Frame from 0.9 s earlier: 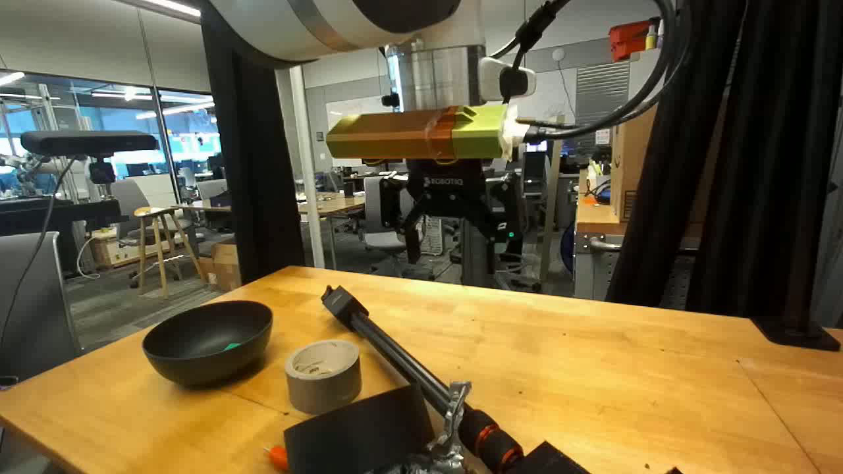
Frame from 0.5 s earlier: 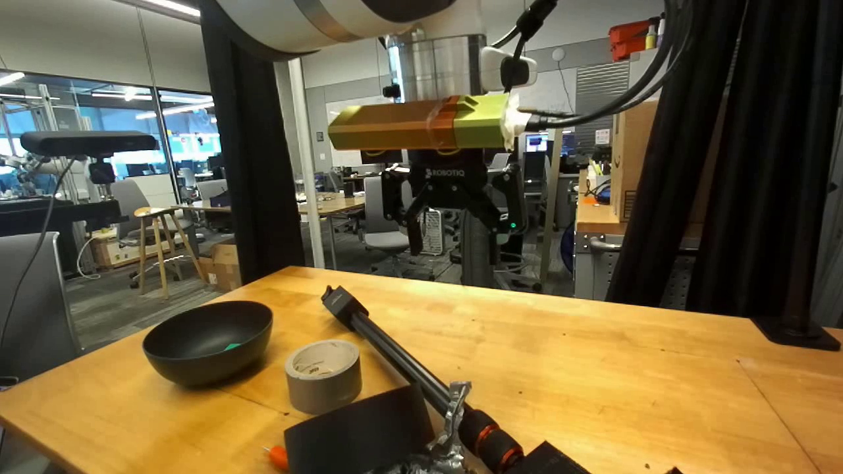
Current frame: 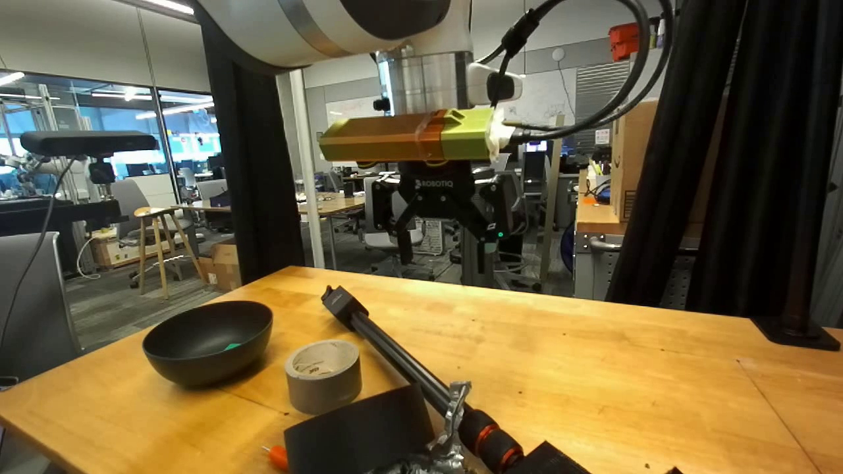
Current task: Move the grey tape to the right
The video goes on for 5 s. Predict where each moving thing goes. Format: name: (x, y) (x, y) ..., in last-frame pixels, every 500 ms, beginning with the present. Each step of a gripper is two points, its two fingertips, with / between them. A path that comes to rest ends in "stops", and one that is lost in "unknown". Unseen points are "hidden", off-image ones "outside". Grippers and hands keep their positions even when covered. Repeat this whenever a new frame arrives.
gripper: (482, 269)/(411, 263) (431, 292)/(369, 289) (396, 312)/(339, 309) (405, 342)/(343, 329) (397, 349)/(332, 342) (384, 344)/(319, 342) (388, 312)/(326, 313) (390, 327)/(331, 325) (385, 356)/(327, 353) (381, 361)/(332, 357) (370, 363)/(355, 362)

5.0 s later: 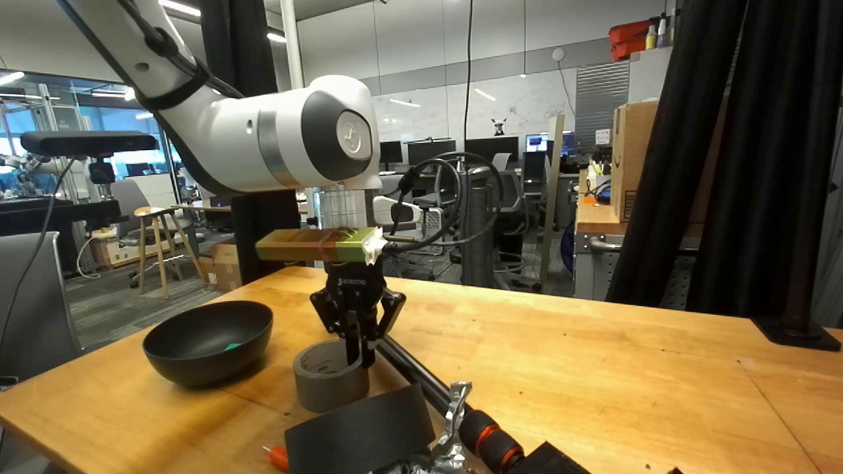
grey tape roll: (331, 377) (354, 355) (422, 315) (526, 327) (576, 331) (587, 343) (577, 357) stops
black pole with orange rings: (445, 400) (467, 399) (483, 397) stops
gripper: (370, 363)/(355, 362) (380, 352)/(373, 350) (451, 310)/(443, 308) (575, 320)/(564, 317) (635, 341)/(622, 337) (633, 343)/(622, 340) (618, 361)/(605, 356) (626, 366)/(597, 356) stops

